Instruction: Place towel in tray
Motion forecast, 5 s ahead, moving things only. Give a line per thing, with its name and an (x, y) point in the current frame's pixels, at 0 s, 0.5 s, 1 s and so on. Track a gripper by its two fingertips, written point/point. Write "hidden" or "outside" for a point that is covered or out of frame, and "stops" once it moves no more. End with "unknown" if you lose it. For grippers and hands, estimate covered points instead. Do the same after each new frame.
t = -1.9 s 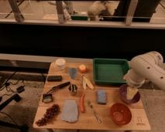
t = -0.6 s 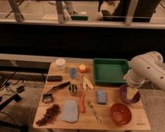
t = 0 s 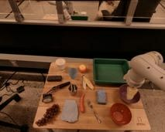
robot's right gripper: (129, 97)/(125, 78) (129, 97)/(125, 78) (129, 97)/(125, 78) (129, 97)/(125, 78) (129, 97)/(125, 78) (126, 99)/(121, 80) (111, 104)/(104, 85) (99, 111)/(88, 92) (97, 111)/(86, 92) (94, 113)/(83, 95) (83, 118)/(70, 102)

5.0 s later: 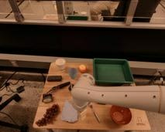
light blue-gray towel: (70, 111) (70, 111) (70, 111) (70, 111) (70, 111) (70, 111) (70, 112) (69, 113) (69, 112) (70, 108) (72, 102)
robot's right gripper: (83, 118)/(70, 102) (77, 117)/(64, 102) (76, 118)/(63, 103) (73, 120)/(60, 106) (73, 120)/(60, 106) (76, 119)/(64, 105) (75, 119)/(65, 107) (72, 117)/(66, 110) (71, 114)/(69, 111) (72, 109)/(69, 106) (76, 104)/(74, 100)

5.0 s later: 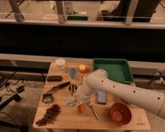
light blue-gray towel: (72, 102) (78, 91) (82, 87) (85, 84) (91, 80) (97, 74) (102, 69) (105, 67) (106, 68) stops
robot's right gripper: (76, 104)/(74, 100) (83, 93)/(81, 89) (90, 86)/(88, 82) (90, 86)/(88, 82) (92, 84)/(91, 80) (100, 79)/(99, 75) (106, 72)/(105, 68) (110, 69)/(109, 65) (113, 70)/(113, 67) (109, 71)/(108, 68) (110, 70)/(110, 67)

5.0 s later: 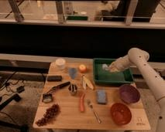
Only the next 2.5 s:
light blue-gray towel: (106, 68) (106, 68) (105, 72) (105, 73) stops
robot's right gripper: (110, 70)/(110, 67) (111, 74)/(109, 64) (111, 76)/(109, 61) stops

